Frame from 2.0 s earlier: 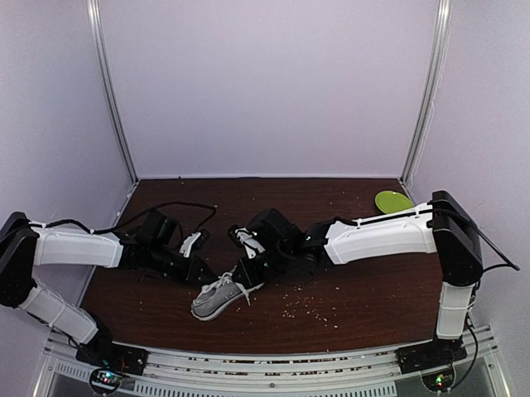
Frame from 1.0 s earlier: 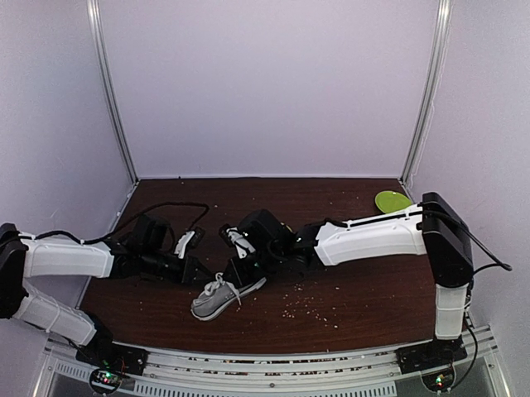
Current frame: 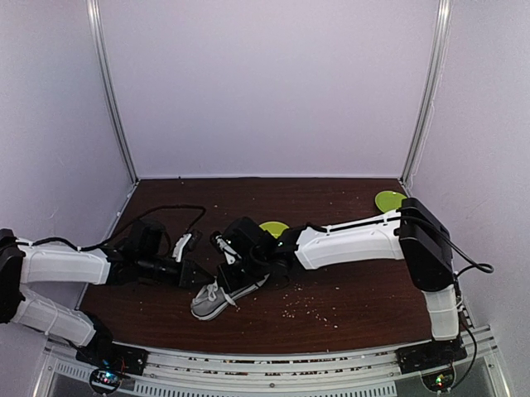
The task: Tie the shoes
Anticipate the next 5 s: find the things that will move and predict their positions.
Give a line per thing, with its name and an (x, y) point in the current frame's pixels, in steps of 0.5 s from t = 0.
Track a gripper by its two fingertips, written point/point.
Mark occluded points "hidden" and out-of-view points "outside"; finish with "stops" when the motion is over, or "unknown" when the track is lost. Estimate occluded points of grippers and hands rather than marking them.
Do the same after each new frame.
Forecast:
right gripper: (220, 287)/(218, 283) (219, 287)/(217, 283) (218, 287)/(216, 283) (218, 287)/(216, 284) (218, 287)/(216, 284) (218, 287)/(216, 284) (218, 287)/(216, 284) (219, 288)/(217, 284) (222, 283)/(220, 279) (219, 284)/(218, 279) (205, 301)/(199, 293)

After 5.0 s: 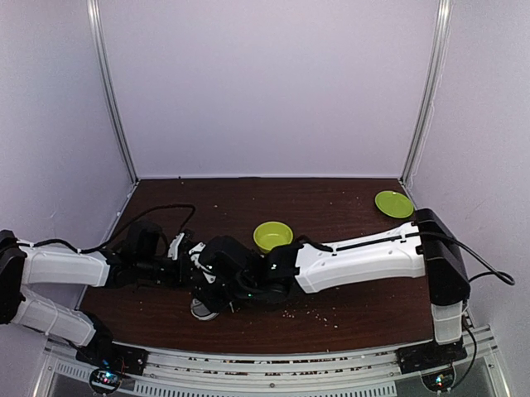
left gripper: (211, 277)/(212, 275) (211, 277)/(212, 275) (211, 277)/(212, 275) (211, 278)/(212, 276) (210, 277)/(210, 275) (208, 279)/(209, 277) (204, 280)/(205, 278) (201, 281)/(202, 279) (202, 282)/(203, 280) (205, 278)/(206, 276) (202, 265)/(205, 261)
right gripper: (205, 301)/(199, 294) (201, 299)/(195, 292) (201, 297)/(199, 294) (212, 297)/(210, 294) (224, 287)/(223, 285) (232, 285)/(232, 283) (240, 285)/(239, 282) (243, 286)/(242, 284) (247, 297)/(247, 294) (246, 302)/(246, 298) (242, 298)/(237, 291)

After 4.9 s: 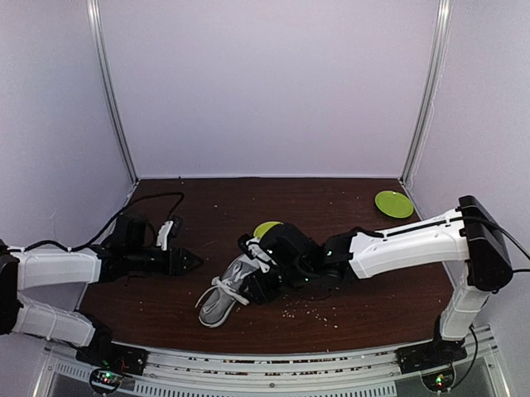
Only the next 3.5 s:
left gripper: (202, 265)/(205, 261) (205, 270)/(208, 265) (213, 277)/(216, 272) (218, 286)/(221, 280) (223, 286)/(224, 283) (224, 286)/(224, 284) (224, 285)/(225, 283) (209, 233)/(211, 230)
right gripper: (243, 299)/(238, 291) (233, 294)/(227, 288) (232, 294)/(227, 288) (232, 294)/(227, 288) (233, 293)/(230, 289) (241, 296)/(241, 293) (250, 302)/(246, 294) (256, 274)/(251, 266)

